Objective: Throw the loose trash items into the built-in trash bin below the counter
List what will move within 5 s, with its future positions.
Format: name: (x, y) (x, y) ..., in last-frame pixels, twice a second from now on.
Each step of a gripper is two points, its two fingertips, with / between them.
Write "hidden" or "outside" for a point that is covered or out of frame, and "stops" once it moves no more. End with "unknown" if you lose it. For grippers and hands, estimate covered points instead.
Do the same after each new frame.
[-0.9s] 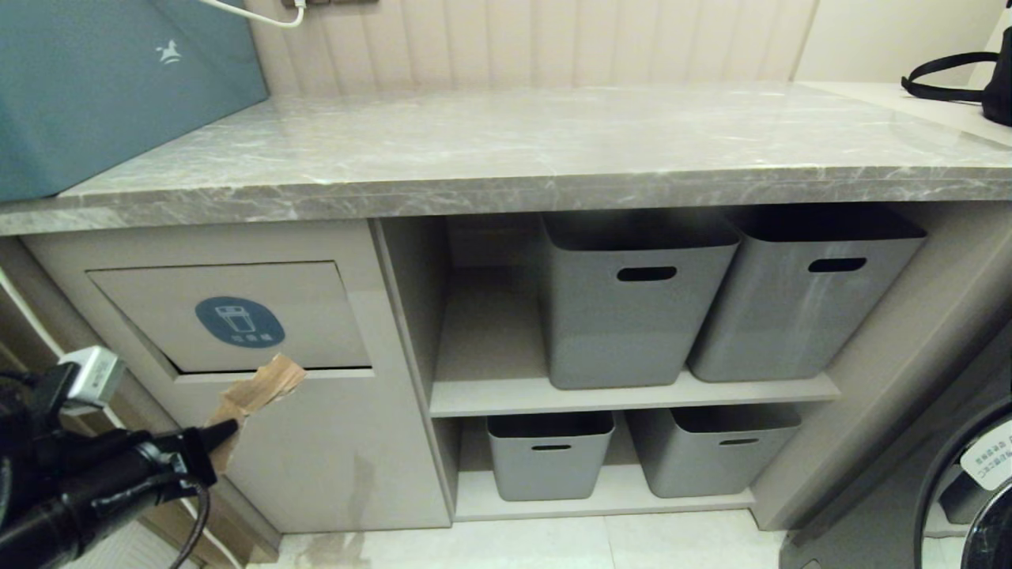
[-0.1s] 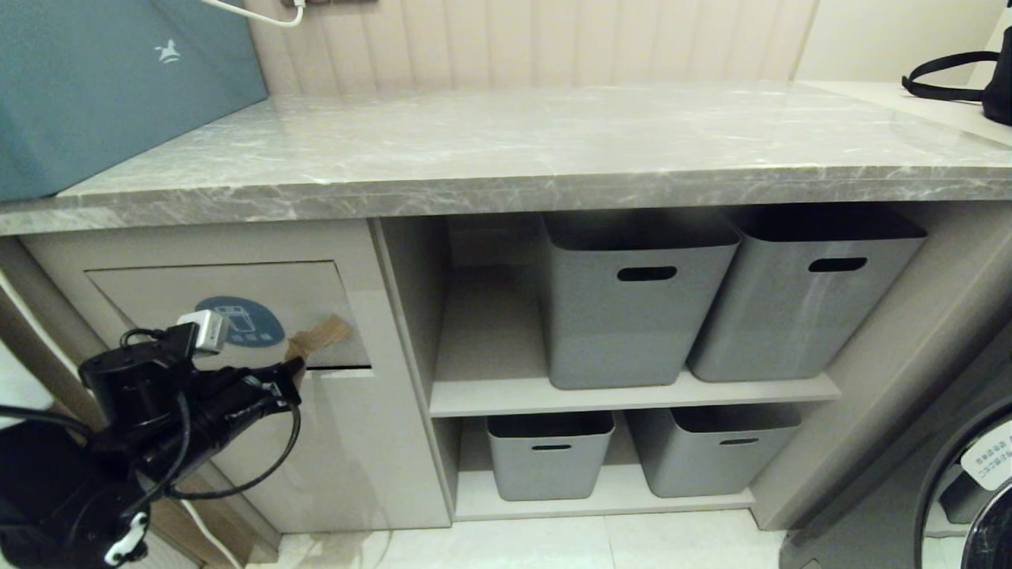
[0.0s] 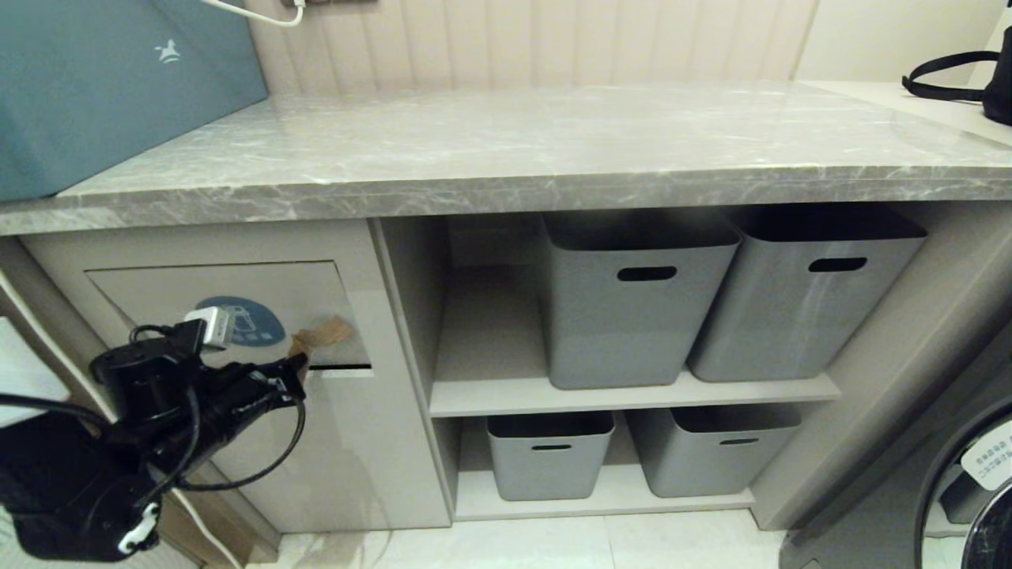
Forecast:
brown paper scrap: (318, 343) (328, 325) (331, 325) (334, 326) (335, 326) hidden hidden hidden hidden hidden (332, 346)
trash bin flap with blue label: (232, 316) (235, 301) stops
robot's left gripper: (305, 357)/(306, 357) (320, 330)/(322, 330) (321, 328)/(322, 328) (306, 328)/(335, 325) (292, 328)/(339, 324) (287, 329)/(341, 327) (287, 327)/(342, 330) (262, 329)/(320, 329) (245, 323)/(306, 323) (249, 327)/(310, 327) (258, 322)/(316, 323)

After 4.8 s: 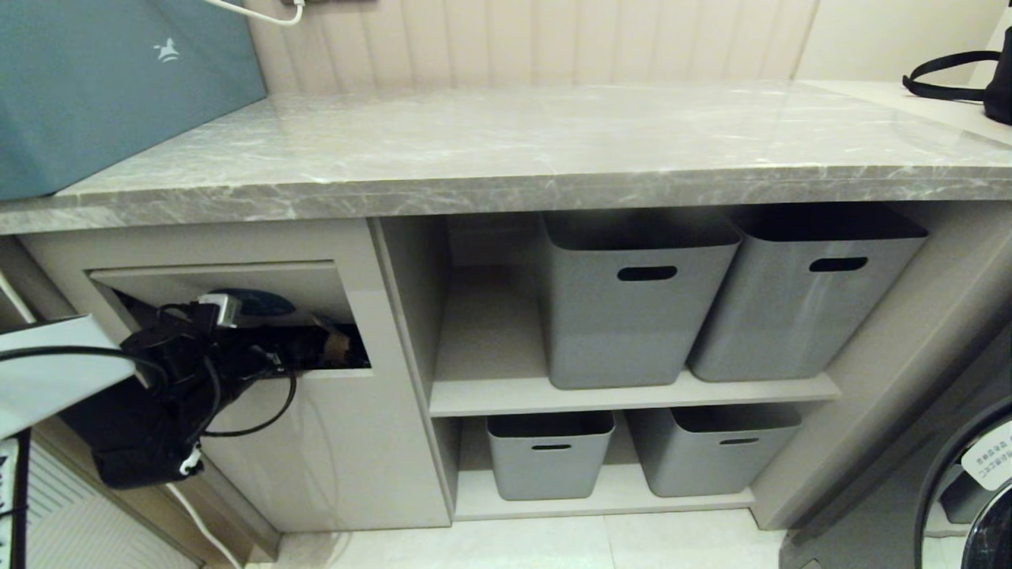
trash bin flap with blue label: (237, 297) (238, 292) (238, 287) (239, 285) (237, 297) (234, 309) (234, 313) stops
robot's left gripper: (269, 325)/(323, 329) (255, 317)/(313, 317) (231, 300)/(291, 300) (232, 312)/(292, 310) (229, 324)/(291, 322) (209, 323)/(276, 319) (136, 367)/(224, 360) (67, 384)/(173, 378) (25, 466)/(140, 465) outside outside

